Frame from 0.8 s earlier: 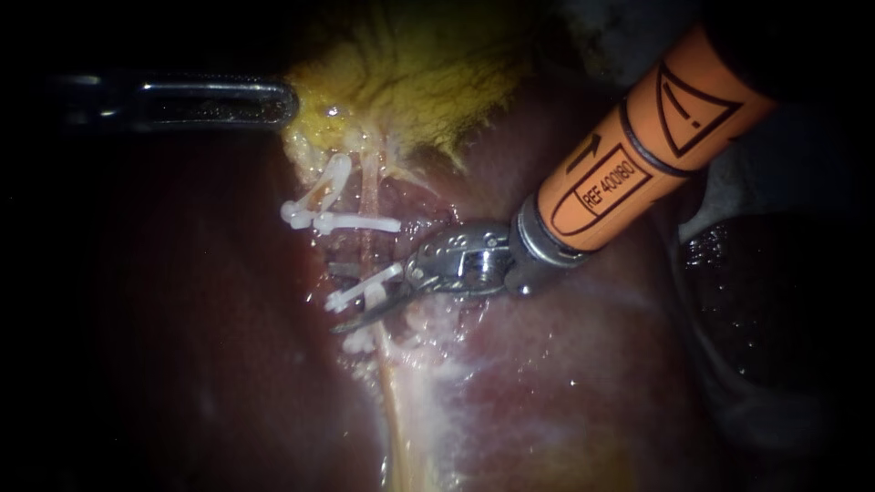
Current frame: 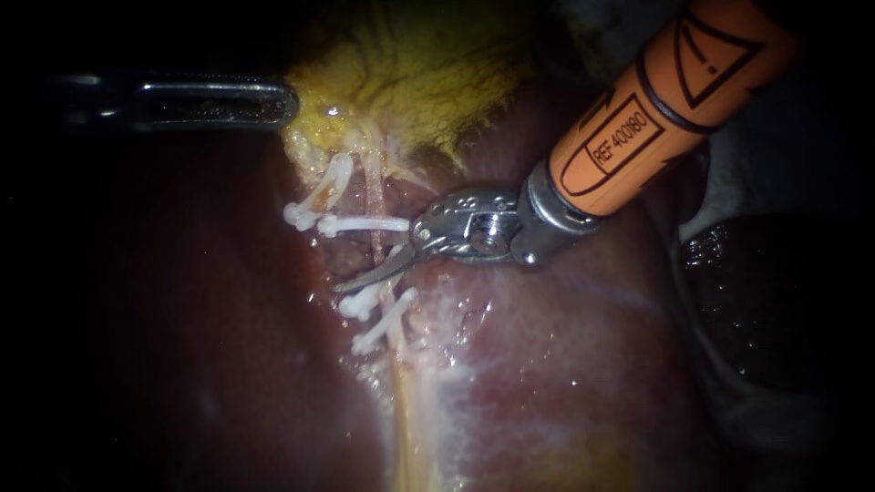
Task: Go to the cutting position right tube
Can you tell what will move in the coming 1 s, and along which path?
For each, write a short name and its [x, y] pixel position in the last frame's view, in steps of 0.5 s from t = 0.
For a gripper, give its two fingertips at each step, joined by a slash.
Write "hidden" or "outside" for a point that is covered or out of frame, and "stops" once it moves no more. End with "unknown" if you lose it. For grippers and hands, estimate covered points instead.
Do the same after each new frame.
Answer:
right gripper: [331, 288]/[353, 288] [336, 313]/[316, 254] [339, 314]/[299, 262]

